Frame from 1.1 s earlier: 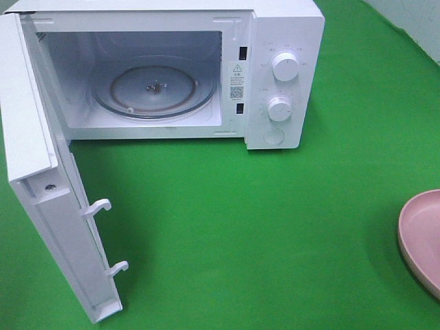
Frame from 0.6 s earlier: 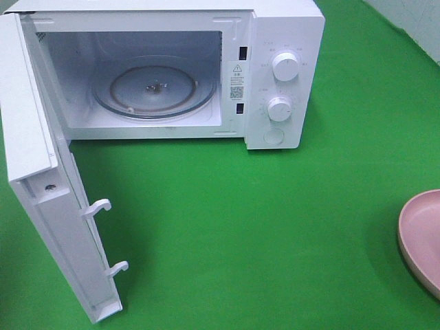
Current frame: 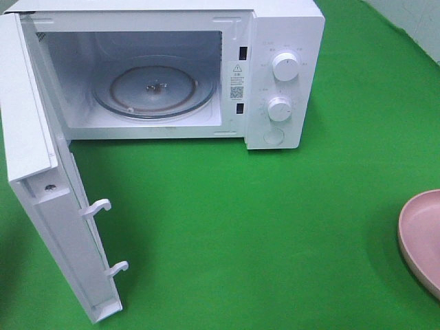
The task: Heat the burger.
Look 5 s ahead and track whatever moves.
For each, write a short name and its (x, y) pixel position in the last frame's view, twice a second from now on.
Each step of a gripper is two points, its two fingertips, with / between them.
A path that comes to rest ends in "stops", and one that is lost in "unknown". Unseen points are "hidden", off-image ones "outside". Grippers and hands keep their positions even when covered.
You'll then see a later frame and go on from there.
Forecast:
white microwave door: (54, 165) (58, 163) (77, 152) (121, 114) (137, 92) (137, 86) stops
black robot gripper: outside outside (43, 126)/(40, 170) (106, 118)/(113, 154) (162, 99)/(176, 128) (195, 85)/(213, 111) (217, 77)/(236, 103) (207, 95)/(226, 118) (197, 162)/(203, 185) (117, 189)/(120, 224) outside

